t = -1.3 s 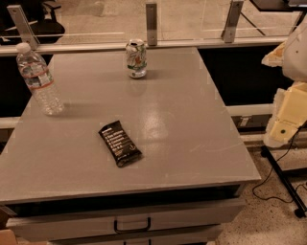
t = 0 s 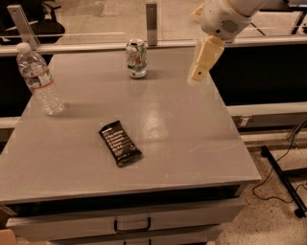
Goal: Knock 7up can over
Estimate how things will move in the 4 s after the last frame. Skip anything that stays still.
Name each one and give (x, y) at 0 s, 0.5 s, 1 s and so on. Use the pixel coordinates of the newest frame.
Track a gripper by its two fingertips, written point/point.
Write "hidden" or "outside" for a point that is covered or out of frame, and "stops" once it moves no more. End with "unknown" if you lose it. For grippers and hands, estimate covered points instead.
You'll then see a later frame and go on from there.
7up can: (136, 59) (136, 59) (136, 59) (136, 59) (136, 59) (132, 60) (113, 77) (98, 76) (91, 75)
robot gripper: (193, 83)/(191, 18) (179, 78)/(184, 21) (166, 73)/(177, 25) (151, 69)/(167, 30) (138, 68)/(154, 39) (123, 72)/(136, 42) (107, 71)/(117, 39) (112, 65)/(117, 30) (130, 56)/(140, 19)

